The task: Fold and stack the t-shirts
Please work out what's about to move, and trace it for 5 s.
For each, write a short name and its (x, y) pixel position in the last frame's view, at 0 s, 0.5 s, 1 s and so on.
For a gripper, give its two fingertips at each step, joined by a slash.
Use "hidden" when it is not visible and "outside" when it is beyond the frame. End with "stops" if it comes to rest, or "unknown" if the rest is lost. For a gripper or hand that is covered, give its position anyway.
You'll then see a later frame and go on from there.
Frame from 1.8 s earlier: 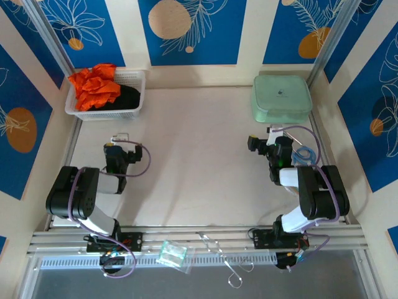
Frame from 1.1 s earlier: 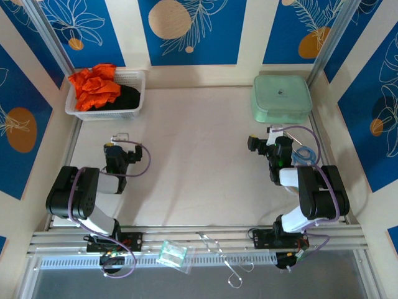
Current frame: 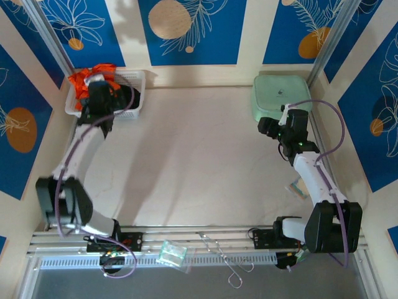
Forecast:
orange t-shirt: (95, 87) (95, 87) (95, 87) (96, 85) (110, 93) (153, 130) (174, 155) (178, 162) (179, 164) (182, 161) (182, 165)
robot's left gripper: (90, 101)/(114, 95) (86, 105)/(107, 98) (86, 105)/(103, 98) (93, 94)/(94, 94) (100, 69)/(101, 69) (154, 114)/(154, 114) (190, 176)/(201, 179) (189, 159)/(211, 166) (196, 165)/(214, 176) (204, 164)/(205, 165) (202, 135)/(203, 136)
robot's right gripper: (264, 122)/(280, 126) (258, 127)/(274, 131) (251, 128)/(267, 131) (244, 126)/(259, 128) (244, 123)/(260, 124) (249, 125)/(265, 127) (255, 129)/(272, 133) (242, 164)/(256, 171) (258, 159)/(270, 169) (265, 158)/(277, 169) (260, 158)/(271, 167)

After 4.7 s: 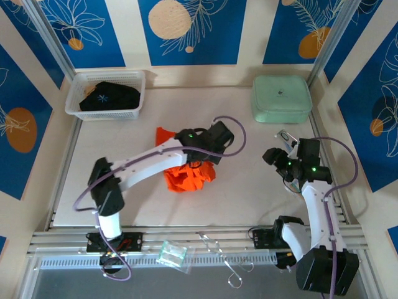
orange t-shirt: (185, 159) (180, 168) (176, 177) (171, 186) (180, 179) (185, 174) (186, 170) (187, 166) (192, 160) (196, 154) (198, 151)
robot's left gripper: (212, 149)/(212, 149) (183, 134)/(184, 134) (139, 155)/(143, 156) (124, 158)/(148, 156) (130, 191)/(146, 186) (163, 137)/(176, 136) (163, 114)/(185, 114) (166, 167)/(187, 167) (156, 174)/(174, 172) (146, 148)/(163, 150) (140, 131)/(162, 137)
robot's right gripper: (267, 157)/(278, 168) (240, 161)/(253, 167) (213, 174)/(226, 175) (190, 156)/(201, 153) (190, 152)/(191, 152) (216, 173)/(217, 173) (211, 159)/(219, 159) (211, 143)/(221, 145) (219, 151)/(219, 151) (250, 163)/(250, 163) (262, 160)/(268, 161)

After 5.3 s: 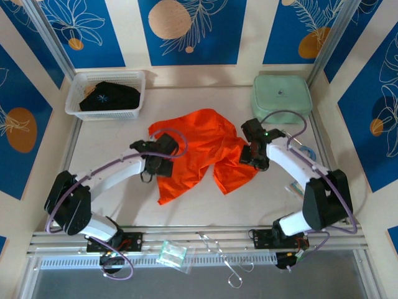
orange t-shirt: (199, 151) (197, 151) (196, 148) (190, 155) (188, 159) (192, 156) (197, 150) (200, 153) (199, 155) (196, 156) (196, 156)
robot's left gripper: (142, 166)/(164, 169) (152, 192)/(170, 189) (158, 177)/(159, 177) (135, 156)/(147, 152) (131, 165)/(153, 159) (152, 149)/(168, 145) (152, 141)/(170, 136) (153, 148)/(174, 145) (147, 169)/(166, 166) (144, 179)/(165, 175) (148, 157)/(170, 153)
robot's right gripper: (246, 162)/(257, 165) (222, 187)/(233, 188) (236, 192)/(236, 192) (253, 195)/(254, 195) (255, 202)/(255, 202) (261, 200)/(262, 200) (256, 198)/(264, 201) (257, 170)/(266, 175) (262, 172)/(262, 172) (257, 163)/(266, 166) (229, 124)/(240, 126)

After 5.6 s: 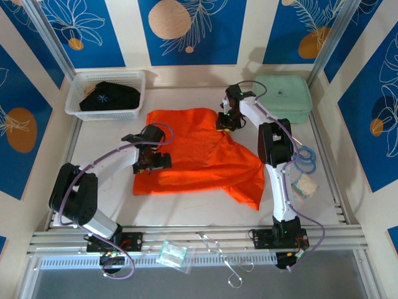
orange t-shirt: (196, 156) (194, 161) (192, 169) (190, 174) (190, 174) (194, 170) (198, 168) (195, 176) (193, 181) stops
robot's left gripper: (144, 169)/(166, 166) (143, 168)/(165, 165) (129, 167)/(152, 164) (137, 157)/(161, 154) (177, 140)/(197, 142) (190, 145)/(191, 145) (184, 131)/(185, 131) (172, 155)/(181, 157) (159, 162)/(175, 163) (154, 150)/(165, 149) (155, 154)/(162, 153)
robot's right gripper: (219, 131)/(224, 131) (217, 126)/(217, 126) (193, 167)/(198, 166) (214, 151)/(224, 152) (229, 169)/(244, 172) (237, 166)/(237, 166) (244, 149)/(244, 149) (240, 180)/(243, 182) (226, 159)/(235, 161) (188, 159)/(197, 158) (175, 165)/(185, 164)

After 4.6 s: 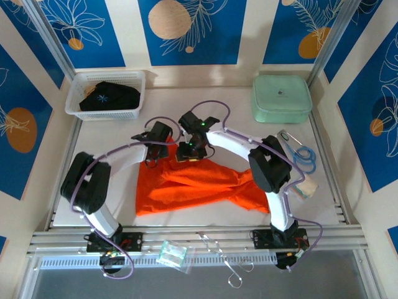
orange t-shirt: (193, 181) (193, 179) (193, 179) (195, 178) (203, 171) (210, 162) (210, 160) (210, 160) (210, 159) (208, 155) (206, 151)
robot's left gripper: (152, 152)/(161, 151) (155, 155)/(162, 153) (156, 155)/(162, 153) (156, 156)/(162, 154) (155, 141)/(174, 136) (145, 152)/(166, 147) (138, 176)/(159, 170) (138, 177)/(158, 171) (144, 177)/(150, 176) (140, 179)/(153, 175) (145, 166)/(161, 163)
robot's right gripper: (182, 160)/(191, 159) (173, 166)/(183, 164) (179, 164)/(180, 164) (197, 139)/(197, 139) (221, 109)/(221, 109) (233, 95)/(233, 95) (242, 99)/(250, 99) (250, 117)/(264, 119) (249, 171)/(257, 176) (248, 173)/(255, 178) (247, 159)/(255, 163)

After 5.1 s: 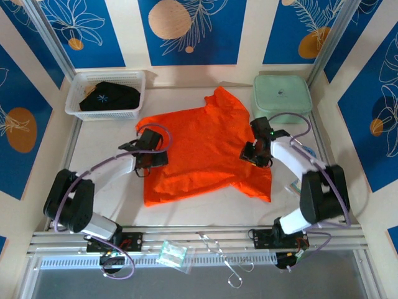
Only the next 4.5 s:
orange t-shirt: (206, 150) (206, 150) (205, 150) (206, 150) (206, 150) (205, 150) (205, 150) (205, 150) (199, 144) (196, 140)
robot's left gripper: (144, 162)/(162, 159) (144, 162)/(164, 158) (143, 165)/(163, 162) (141, 168)/(162, 165) (140, 170)/(162, 167) (144, 177)/(162, 175) (144, 176)/(164, 174) (146, 164)/(167, 162) (141, 168)/(164, 166) (138, 169)/(161, 168)
robot's right gripper: (245, 159)/(254, 163) (243, 190)/(253, 192) (243, 191)/(244, 191) (242, 177)/(243, 178) (233, 180)/(248, 185) (256, 186)/(257, 187) (246, 186)/(255, 188) (245, 193)/(250, 193) (246, 160)/(246, 160) (236, 140)/(245, 137)

